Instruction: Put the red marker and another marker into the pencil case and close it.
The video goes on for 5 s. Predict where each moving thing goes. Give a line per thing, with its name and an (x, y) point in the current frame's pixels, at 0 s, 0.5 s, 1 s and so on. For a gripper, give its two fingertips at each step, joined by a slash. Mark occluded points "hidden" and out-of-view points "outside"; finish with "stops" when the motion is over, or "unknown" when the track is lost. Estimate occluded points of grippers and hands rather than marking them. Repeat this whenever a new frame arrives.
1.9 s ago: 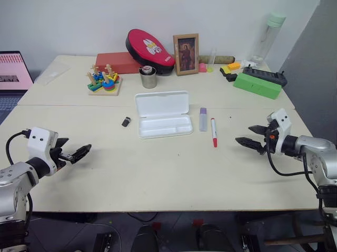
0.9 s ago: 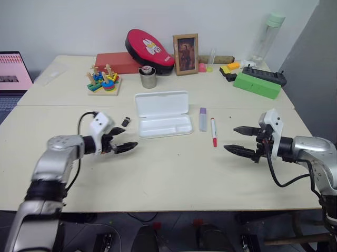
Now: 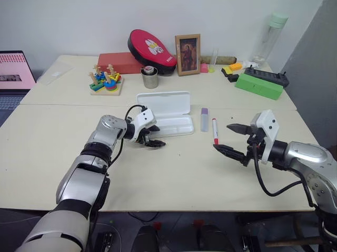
white pencil case: (165, 114) (164, 114) (163, 122) (159, 136) (158, 140) (158, 140) (158, 140) (158, 140) (158, 140) (152, 142) (154, 141)
red and white marker: (215, 132) (215, 132) (214, 132) (214, 132) (214, 132) (214, 132) (214, 132) (214, 132) (213, 131) (205, 91) (149, 128)
purple highlighter: (204, 120) (204, 120) (203, 120) (203, 120) (203, 120) (203, 120) (203, 120) (203, 120) (199, 119) (185, 119) hidden
left gripper: (160, 130)/(166, 144) (163, 133)/(166, 138) (163, 142)/(164, 146) (156, 157)/(157, 161) (155, 161)/(157, 165) (157, 160)/(157, 172) (159, 136)/(164, 156) (166, 115)/(178, 136) (168, 115)/(181, 137) (156, 129)/(171, 149) (114, 152)/(133, 166)
right gripper: (226, 126)/(213, 145) (227, 126)/(214, 146) (226, 126)/(213, 146) (220, 136)/(210, 157) (217, 138)/(207, 161) (216, 137)/(205, 158) (221, 132)/(207, 143) (221, 135)/(204, 139) (216, 134)/(212, 137) (212, 97)/(207, 100) (157, 127)/(155, 133)

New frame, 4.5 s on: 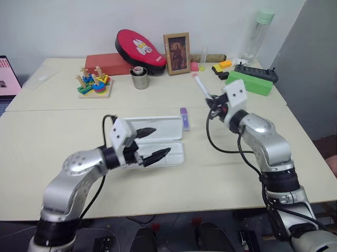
red and white marker: (205, 91) (149, 128) (150, 143) (156, 146) (159, 145) (155, 146) (154, 146) (155, 145) (156, 145) (153, 146) (153, 146)
purple highlighter: (185, 119) hidden (189, 120) (189, 120) hidden (185, 119) (186, 119) (188, 119) (191, 117) (186, 87) (165, 95)
left gripper: (156, 129)/(171, 149) (114, 152)/(133, 166) (109, 151)/(129, 164) (111, 144)/(132, 157) (120, 127)/(140, 140) (136, 112)/(154, 125) (147, 104)/(164, 116) (151, 100)/(169, 112) (152, 97)/(170, 110) (142, 104)/(160, 117) (123, 125)/(140, 139)
right gripper: (212, 97)/(207, 100) (157, 127)/(155, 133) (157, 140)/(156, 146) (160, 140)/(159, 151) (160, 112)/(156, 134) (191, 106)/(180, 118) (202, 112)/(188, 119) (195, 119)/(184, 126) (196, 120)/(190, 125) (191, 90)/(185, 95) (170, 94)/(166, 103)

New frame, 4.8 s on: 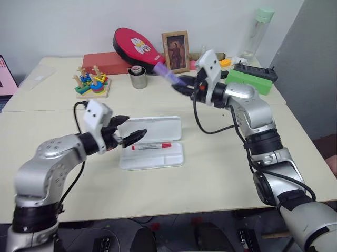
white pencil case: (151, 143) (154, 142) (155, 141) (155, 141) (155, 141) (156, 141) stops
red and white marker: (152, 146) (154, 145) (156, 145) stops
purple highlighter: (171, 76) (156, 123) (147, 155) (149, 158) stops
small black eraser: hidden hidden (122, 123) (122, 123) (122, 123) (122, 123) (123, 123) (124, 122) (124, 122) (125, 122) (123, 116)
left gripper: (130, 117)/(147, 130) (112, 138)/(130, 152) (103, 150)/(122, 164) (103, 148)/(123, 161) (104, 145)/(124, 159) (101, 138)/(121, 149) (97, 131)/(117, 137) (97, 124)/(117, 128) (113, 120)/(128, 128) (120, 120)/(128, 128) (121, 115)/(125, 118)
right gripper: (177, 77)/(172, 86) (160, 120)/(158, 129) (150, 150)/(149, 159) (149, 149)/(147, 165) (160, 138)/(157, 160) (160, 121)/(155, 143) (157, 102)/(148, 123) (156, 86)/(144, 106) (160, 81)/(146, 100) stops

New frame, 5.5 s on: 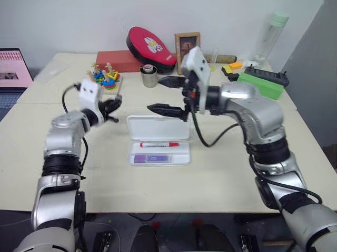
white pencil case: (159, 141) (157, 141) (159, 141) (159, 141) (159, 141) (158, 141) (157, 141) (156, 145) (156, 149) (155, 153) (157, 153)
small black eraser: (118, 99) (163, 129) (176, 150) (180, 155) (182, 158) (182, 159) (181, 159) hidden hidden hidden hidden
left gripper: (117, 99)/(121, 102) (162, 129)/(164, 133) (175, 149)/(177, 153) (179, 154)/(180, 158) (181, 151)/(185, 163) (160, 135)/(171, 151) (124, 114)/(144, 124) (121, 121)/(141, 131) (124, 128)/(142, 139) (126, 134)/(144, 147) (105, 126)/(126, 134)
right gripper: (157, 81)/(147, 107) (187, 107)/(180, 133) (194, 117)/(188, 141) (195, 120)/(189, 144) (196, 120)/(189, 144) (188, 110)/(181, 128) (175, 92)/(166, 103) (167, 109)/(162, 116) (164, 128)/(161, 133) (160, 146)/(159, 150) (180, 130)/(174, 137)

